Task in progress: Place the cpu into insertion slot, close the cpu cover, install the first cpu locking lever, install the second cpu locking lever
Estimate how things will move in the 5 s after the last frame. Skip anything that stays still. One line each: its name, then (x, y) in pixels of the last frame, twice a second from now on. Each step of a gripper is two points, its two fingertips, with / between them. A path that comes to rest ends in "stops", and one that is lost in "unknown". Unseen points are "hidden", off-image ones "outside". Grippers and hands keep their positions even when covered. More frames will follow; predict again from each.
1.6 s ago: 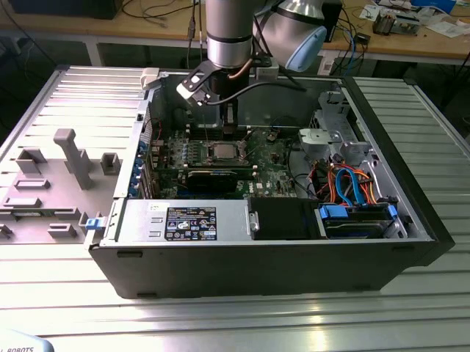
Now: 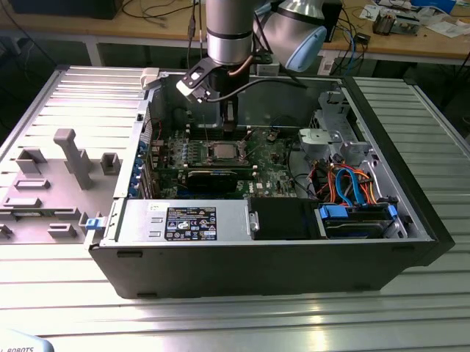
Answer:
gripper: (228, 137)/(227, 136) (228, 136)/(228, 135) (228, 134)/(228, 133) (228, 132)/(228, 131) (228, 129)/(228, 129) (228, 128)/(228, 127) (228, 126)/(228, 125) (229, 124)/(229, 124) (236, 124)/(236, 123) (239, 124)/(239, 124) (241, 124)/(241, 124)

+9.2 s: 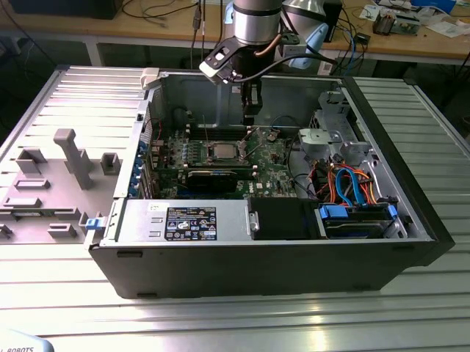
gripper: (247, 124)/(247, 124) (248, 124)/(247, 124) (250, 124)/(250, 124) (256, 125)/(256, 125) (263, 126)/(263, 126) (267, 127)/(267, 127) (269, 129)/(269, 128) stops

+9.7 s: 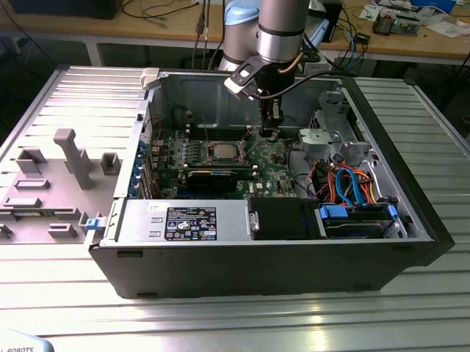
gripper: (266, 136)/(265, 135) (265, 136)/(265, 135) (265, 136)/(265, 135) (264, 136)/(264, 135) (262, 136)/(262, 135) (261, 136)/(261, 135) (261, 136)/(261, 135) (261, 136)/(261, 135) (258, 135)/(258, 135) (253, 135)/(253, 135) (247, 135)/(247, 135)

